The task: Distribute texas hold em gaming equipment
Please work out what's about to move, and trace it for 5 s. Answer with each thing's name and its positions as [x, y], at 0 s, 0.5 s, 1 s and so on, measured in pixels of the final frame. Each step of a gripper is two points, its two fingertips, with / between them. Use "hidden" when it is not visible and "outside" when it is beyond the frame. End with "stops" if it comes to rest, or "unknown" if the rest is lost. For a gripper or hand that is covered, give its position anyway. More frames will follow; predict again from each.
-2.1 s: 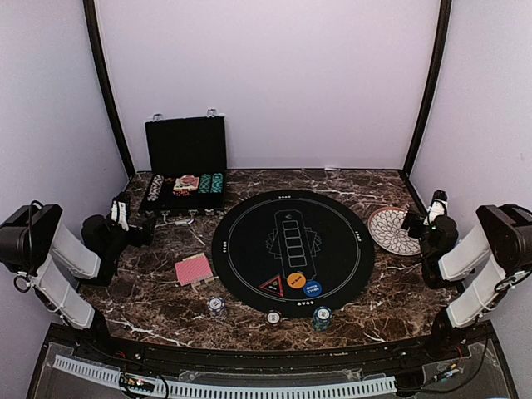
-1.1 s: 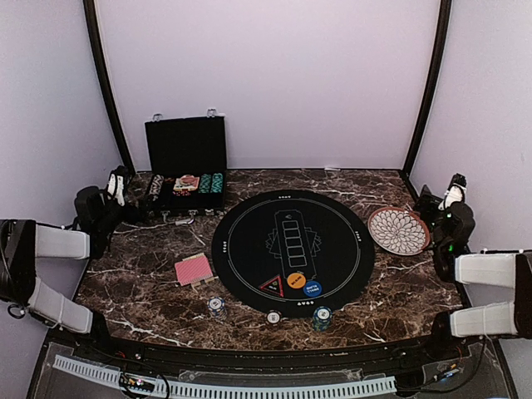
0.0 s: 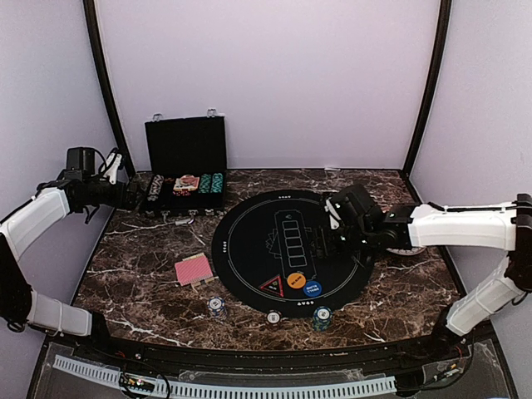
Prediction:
red and black triangular marker: [273, 286] [273, 286] [273, 286] [270, 284] [257, 272] [237, 250] [229, 239] stops
left gripper: [141, 198]/[144, 188] [139, 198]/[141, 189] [140, 190]/[140, 183] [141, 187]/[139, 179] [142, 184]/[137, 176] stops
right gripper: [318, 257]/[315, 230] [275, 289]/[267, 267] [275, 302]/[264, 282] [274, 299]/[263, 280] [261, 286]/[250, 267] [240, 264]/[231, 246] [243, 252]/[235, 233] [268, 264]/[260, 242] [290, 298]/[283, 277] [291, 298]/[284, 277] [296, 291]/[287, 271]

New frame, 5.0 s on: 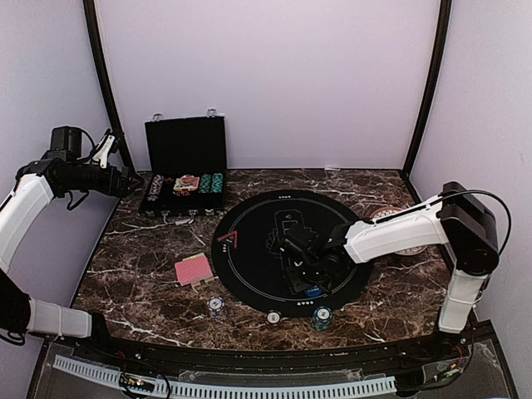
blue small blind button: [312, 288] [312, 288] [312, 288] [312, 288] [312, 288] [312, 288] [312, 288] hidden hidden hidden [332, 283]
right gripper: [296, 290]/[288, 271] [299, 275]/[293, 258] [300, 276]/[294, 257] [298, 268]/[293, 251] [284, 228]/[281, 214] [286, 217]/[283, 202] [291, 271]/[285, 252] [300, 287]/[294, 266] [312, 297]/[304, 275] [328, 296]/[320, 275] [330, 292]/[323, 271]

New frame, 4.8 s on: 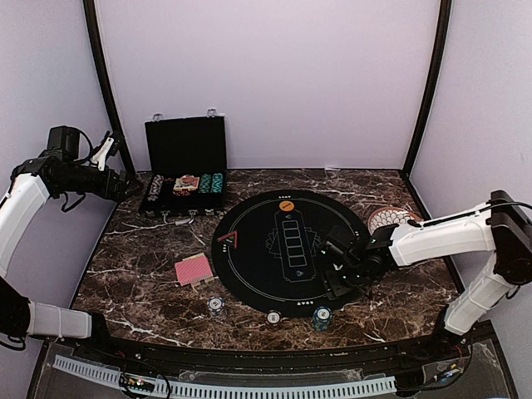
small stack of green chips: [322, 314] hidden hidden hidden hidden hidden hidden hidden hidden [303, 212] hidden
right gripper: [332, 299]/[323, 278] [328, 300]/[320, 278] [324, 313]/[314, 292] [320, 327]/[307, 306] [322, 326]/[310, 307] [323, 319]/[314, 302] [321, 273]/[314, 257] [310, 224]/[306, 210] [302, 215]/[299, 203] [300, 215]/[296, 202] [298, 218]/[294, 201]

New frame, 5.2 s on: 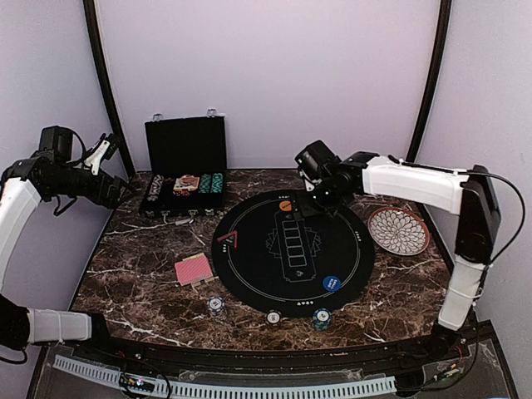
left gripper: [136, 194]/[131, 185] [133, 206]/[133, 199] [132, 207]/[132, 200] [131, 208]/[132, 201] [133, 205]/[133, 199] [134, 203]/[134, 197] [135, 202]/[136, 196] stops
right gripper: [298, 219]/[293, 201] [300, 280]/[292, 255] [281, 318]/[270, 296] [284, 325]/[273, 304] [308, 330]/[298, 309] [317, 330]/[307, 309] [318, 327]/[309, 309] [318, 327]/[310, 309] [319, 327]/[311, 310] [319, 327]/[311, 310] [316, 322]/[307, 305]

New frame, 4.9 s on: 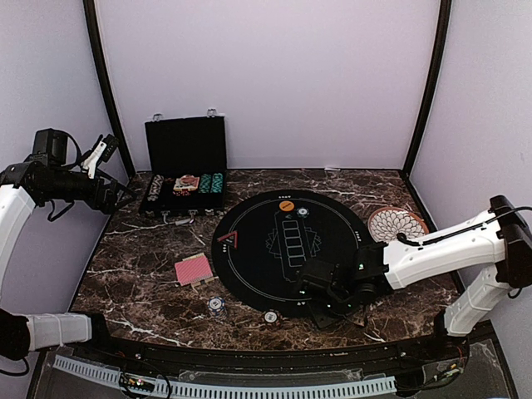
right gripper: [319, 327]/[311, 310] [304, 306]/[297, 289] [242, 260]/[237, 246] [238, 260]/[232, 246] [236, 261]/[231, 245] [246, 261]/[240, 244] [277, 283]/[269, 264] [304, 315]/[295, 295] [313, 327]/[304, 308] [315, 327]/[307, 310] [316, 326]/[309, 309]

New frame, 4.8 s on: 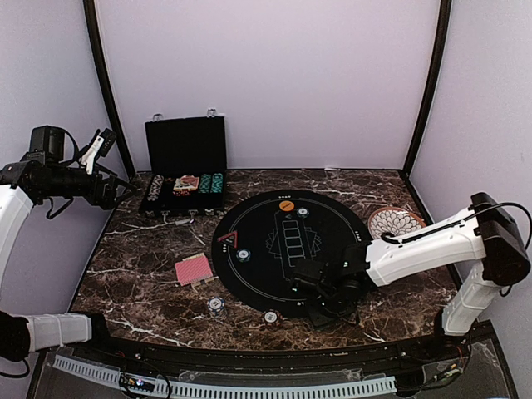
right gripper: [317, 327]/[309, 311] [316, 322]/[308, 304] [309, 295]/[302, 279] [306, 287]/[300, 270] [305, 290]/[299, 272] [292, 300]/[284, 279] [274, 314]/[263, 293] [266, 324]/[254, 304] [263, 331]/[250, 311] [265, 330]/[253, 311] [266, 329]/[254, 311]

